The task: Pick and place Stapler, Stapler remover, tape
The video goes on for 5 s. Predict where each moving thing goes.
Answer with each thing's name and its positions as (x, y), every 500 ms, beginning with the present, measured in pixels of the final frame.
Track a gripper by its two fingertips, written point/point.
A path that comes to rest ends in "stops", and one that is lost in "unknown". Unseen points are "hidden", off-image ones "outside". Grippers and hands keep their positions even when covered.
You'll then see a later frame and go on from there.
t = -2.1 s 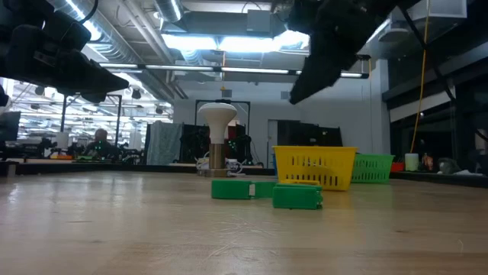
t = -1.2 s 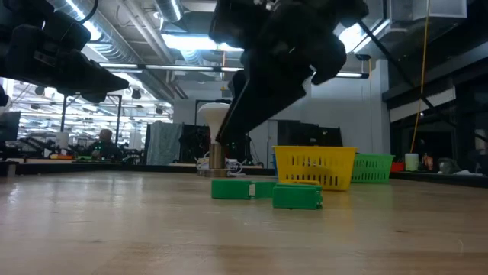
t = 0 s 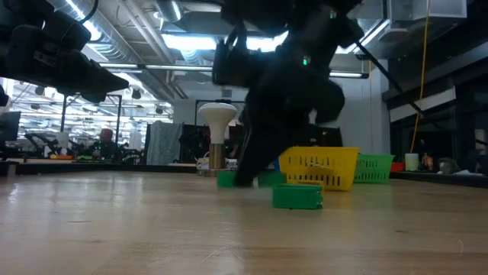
green stapler: (252, 180) (269, 120) (287, 114) (312, 118) (317, 140) (319, 147) hidden hidden hidden hidden hidden
robot's right gripper: (238, 172)/(237, 172) (258, 114)/(257, 114) (277, 108)/(276, 107) (302, 113)/(302, 112) (306, 133)/(306, 133) (307, 142)/(308, 142) (307, 142)/(309, 143) (282, 105)/(284, 108) (245, 41)/(247, 50) outside outside

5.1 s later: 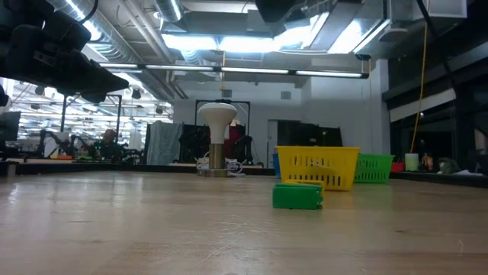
yellow staple remover: (303, 190) (303, 190) (303, 190) (303, 190) (303, 190) (298, 190) (284, 189) (275, 188) stops
robot's right gripper: outside outside/(235, 26) (281, 59)/(271, 77) (293, 113)/(294, 120) (296, 153)/(299, 153) (309, 168)/(312, 165) (303, 181)/(307, 177) (295, 171)/(292, 164) (273, 153)/(265, 145) (253, 150)/(259, 150) (253, 168)/(259, 168)

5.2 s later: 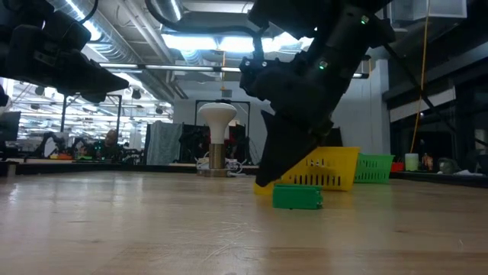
yellow staple remover: (275, 188) (280, 189) (261, 148) (269, 90) (298, 100) (319, 141) hidden hidden hidden hidden hidden
robot's right gripper: (259, 172)/(264, 172) (263, 173)/(264, 173) (244, 136)/(244, 136) (242, 46)/(242, 46) (288, 81)/(288, 81) (303, 126)/(304, 126) (308, 134)/(309, 135) (293, 106)/(297, 110) (280, 66)/(282, 79) (279, 104)/(276, 113) (290, 135)/(286, 141)

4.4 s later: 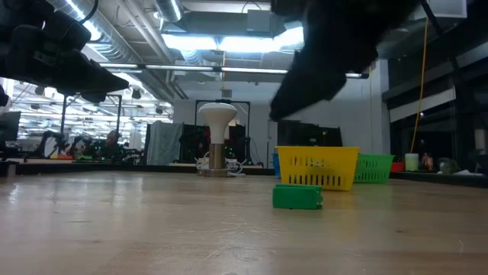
green staple remover: (297, 196) (297, 196) (297, 196) (296, 196) (286, 178) (271, 112) (292, 108) (311, 137) hidden hidden hidden
robot's right gripper: (273, 91)/(271, 102) (286, 131)/(283, 136) (301, 162)/(296, 164) (290, 192)/(287, 185) (276, 180)/(276, 179) (265, 92)/(265, 95) (287, 92)/(287, 95) (308, 135)/(308, 135) (305, 134)/(306, 134) (296, 124)/(300, 126) (327, 102)/(327, 108)

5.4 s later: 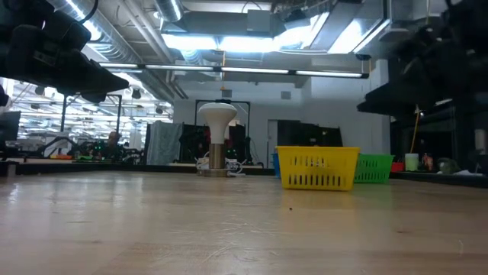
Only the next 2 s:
robot's right gripper: (363, 92)/(356, 101) (384, 80)/(373, 90) (391, 48)/(379, 62) stops

